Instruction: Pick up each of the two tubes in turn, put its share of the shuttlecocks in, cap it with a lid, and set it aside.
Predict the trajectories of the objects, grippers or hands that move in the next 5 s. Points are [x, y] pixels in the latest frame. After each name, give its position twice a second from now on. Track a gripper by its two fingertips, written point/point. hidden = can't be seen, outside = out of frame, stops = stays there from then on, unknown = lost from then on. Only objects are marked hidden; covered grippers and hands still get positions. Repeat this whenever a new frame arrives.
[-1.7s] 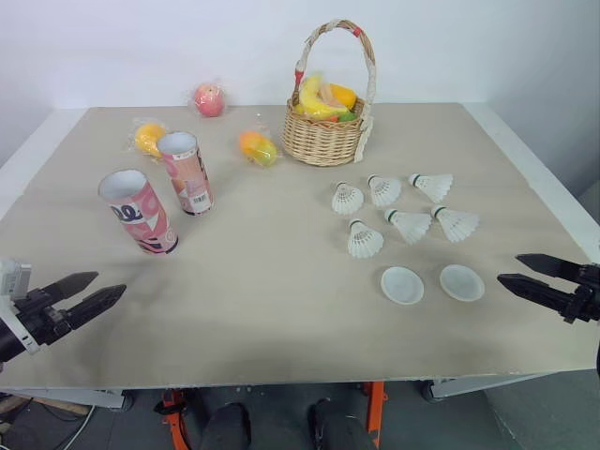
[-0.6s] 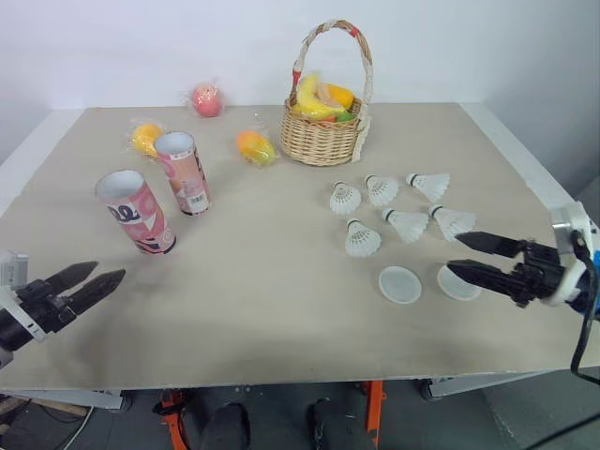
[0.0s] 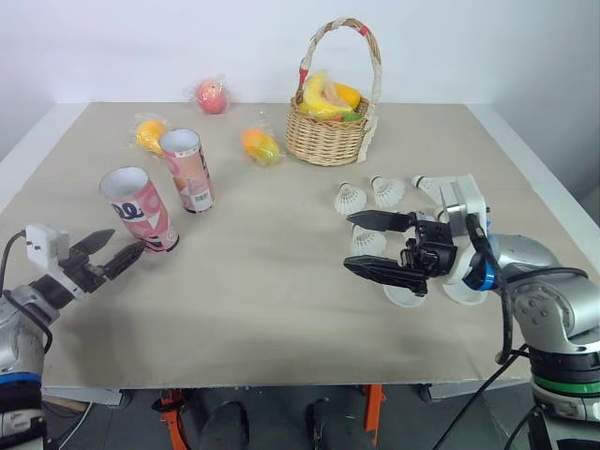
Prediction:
pink tube with dark lettering: [142, 211] [142, 209] [145, 209] [164, 227] [187, 254] [191, 255] [194, 256] [197, 255] [202, 253] [204, 255] [207, 256]
pink tube with barcode: [188, 172] [187, 172] [187, 172] [188, 172] [187, 172] [188, 172] [188, 172] [187, 172] [196, 171] [199, 171] [202, 172]
white shuttlecock: [367, 239] [365, 239] [365, 239] [364, 239] [361, 239] [359, 238] [337, 224] [283, 189] [244, 221] hidden hidden
white shuttlecock: [350, 199] [349, 199] [348, 199] [348, 199] [347, 199] [348, 199] [348, 199] [347, 199] hidden hidden [363, 202]
round white lid: [404, 288] [403, 287] [403, 287] [402, 287] [400, 286] hidden hidden [400, 285] [410, 290] [413, 292] [416, 295]
left gripper: [115, 230]/[146, 242] [132, 223]/[165, 237] [145, 220]/[177, 234] [164, 236]/[182, 256] [185, 260]/[189, 288] [186, 261]/[190, 290] [188, 262]/[191, 290] [190, 262]/[192, 290] [196, 259]/[199, 288] stops
right gripper: [346, 217]/[343, 262] [349, 219]/[345, 266] [352, 221]/[346, 270] [353, 232]/[339, 270] [356, 245]/[333, 265] [361, 243]/[342, 256] [341, 230]/[328, 239] [284, 201]/[281, 210] [251, 229]/[251, 237] [300, 205]/[289, 217] [350, 182]/[327, 196]

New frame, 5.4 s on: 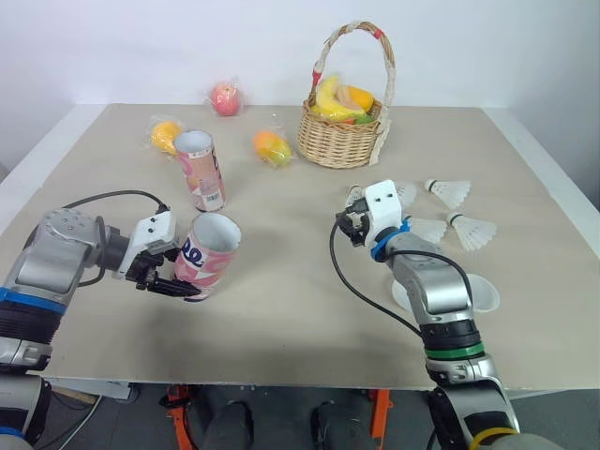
white shuttlecock: [360, 202] hidden [349, 198] [288, 209] [228, 219] [223, 235] [221, 243] [222, 243] [222, 243] hidden hidden
white shuttlecock: [425, 231] [425, 231] [422, 231] hidden hidden hidden [429, 232] [429, 232] [417, 217] [362, 211] [285, 217]
right gripper: [361, 201]/[337, 215] [358, 196]/[331, 205] [353, 201]/[343, 206] [295, 214]/[290, 221] [237, 228]/[236, 235] [329, 199]/[317, 215] [413, 206]/[393, 225] [437, 233]/[415, 247] [418, 224]/[405, 231] [365, 220]/[359, 225] [293, 225]/[291, 231]

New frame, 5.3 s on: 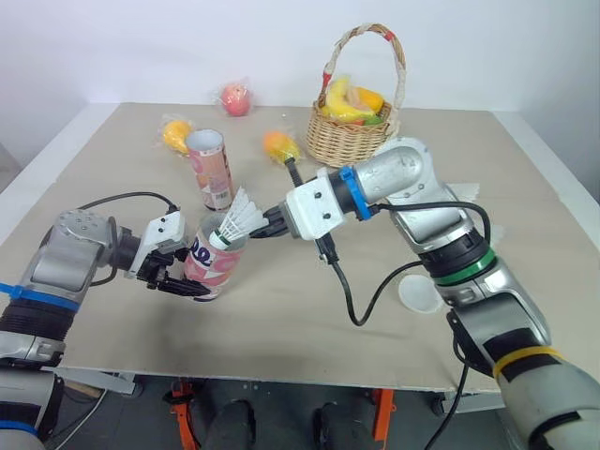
pink tube with dark lettering: [216, 256] [217, 257] [217, 257] [218, 256] [218, 256] [207, 257] [213, 254] [245, 243] [282, 263] [298, 268] [301, 268]
white shuttlecock: [239, 220] [224, 236] [225, 235] hidden hidden hidden [217, 233] [245, 220] [280, 242] [297, 249] hidden
round white lid: [420, 293] [425, 297] [421, 292] hidden hidden hidden [423, 294] [422, 293] [415, 290] [418, 293] [372, 272]
left gripper: [209, 262]/[211, 291] [212, 264]/[214, 292] [212, 262]/[214, 291] [212, 262]/[214, 290] [212, 261]/[214, 290] [206, 262]/[209, 291] [210, 262]/[213, 290] [247, 252]/[253, 281] [287, 270]/[294, 301] [302, 273]/[309, 303] [302, 274]/[309, 304]
right gripper: [249, 228]/[249, 235] [316, 179]/[317, 214] [331, 192]/[328, 207] [274, 216]/[274, 226] [217, 239]/[219, 245] [202, 239]/[205, 245] [279, 185]/[281, 191] [385, 225]/[391, 262] [404, 255]/[409, 286] [407, 275]/[409, 280] [359, 252]/[361, 258]

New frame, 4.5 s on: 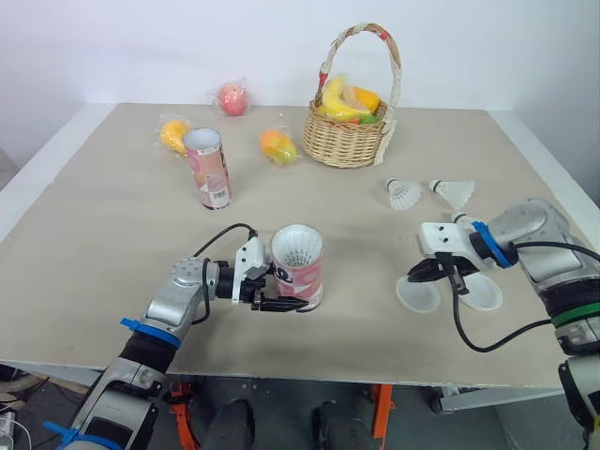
round white lid: [418, 293] [372, 272] [326, 250] [300, 238] [293, 234] [305, 238] [314, 239] [313, 241] [312, 242] [310, 242] [304, 238]
right gripper: [407, 275]/[409, 280] [359, 252]/[361, 258] [311, 229]/[313, 235] [282, 214]/[285, 221] [272, 210]/[276, 217] [284, 219]/[288, 225] [291, 223]/[294, 229] [291, 225]/[295, 231] [291, 226]/[296, 232] [290, 226]/[295, 232] [284, 220]/[287, 226]

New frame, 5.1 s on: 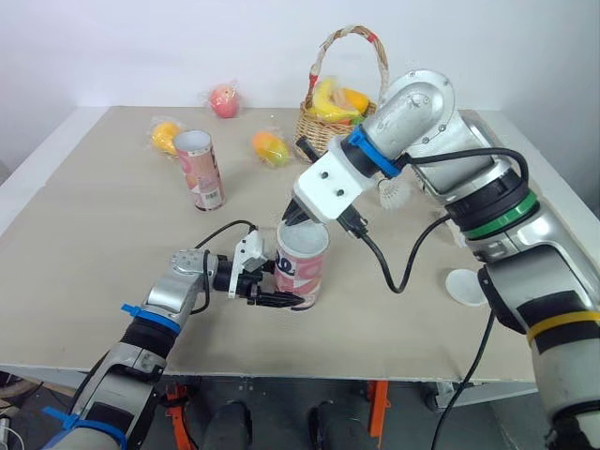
pink tube with dark lettering: [301, 265] [304, 266] [302, 265] [301, 263] [300, 263] [297, 264] [295, 265] [300, 264] [300, 261] [297, 257] [291, 255]
round white lid: [303, 237] [307, 239] [306, 238] [303, 236] [302, 236] [299, 237] [297, 239] [302, 238] [301, 234] [298, 231] [292, 229]
left gripper: [298, 271]/[305, 300] [299, 271]/[305, 301] [298, 270]/[305, 300] [297, 270]/[304, 299] [297, 270]/[303, 299] [295, 270]/[301, 300] [293, 272]/[299, 301] [299, 270]/[306, 299] [273, 262]/[279, 296] [237, 253]/[244, 292] [219, 263]/[228, 305]
right gripper: [282, 219]/[286, 225] [289, 221]/[293, 227] [279, 197]/[293, 221] [284, 196]/[291, 212] [278, 224]/[281, 230] [284, 231]/[288, 238] [279, 229]/[284, 243] [343, 222]/[343, 259] [342, 236]/[337, 277] [320, 255]/[310, 294] [295, 250]/[285, 287]

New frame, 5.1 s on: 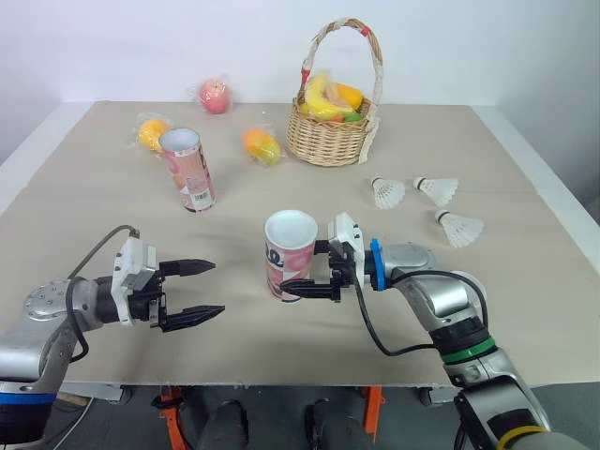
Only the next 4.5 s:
pink tube with dark lettering: [290, 255] [377, 235] [589, 188] [577, 219] [568, 217] [565, 214] [562, 211] [566, 215] [570, 224] [572, 226]
pink tube with barcode: [188, 171] [193, 169] [194, 169] [187, 172] [189, 172] [190, 173] [190, 173] [199, 170] [204, 168] [209, 167]
round white lid: [291, 229] [293, 229] hidden hidden hidden hidden [592, 181] [591, 182] hidden hidden
left gripper: [216, 265]/[225, 307] [262, 228]/[274, 268] [340, 192]/[353, 229] [344, 191]/[360, 225] [340, 191]/[357, 224] [313, 203]/[335, 230] [287, 214]/[312, 236] [206, 221]/[239, 226] [189, 211]/[225, 215] [196, 197]/[230, 202]
right gripper: [290, 249]/[279, 286] [374, 231]/[370, 253] [581, 176]/[589, 192] [566, 215]/[570, 234] [544, 221]/[546, 242] [525, 230]/[514, 250] [507, 238]/[483, 257] [398, 203]/[377, 229] [361, 203]/[340, 230] [357, 212]/[337, 241]

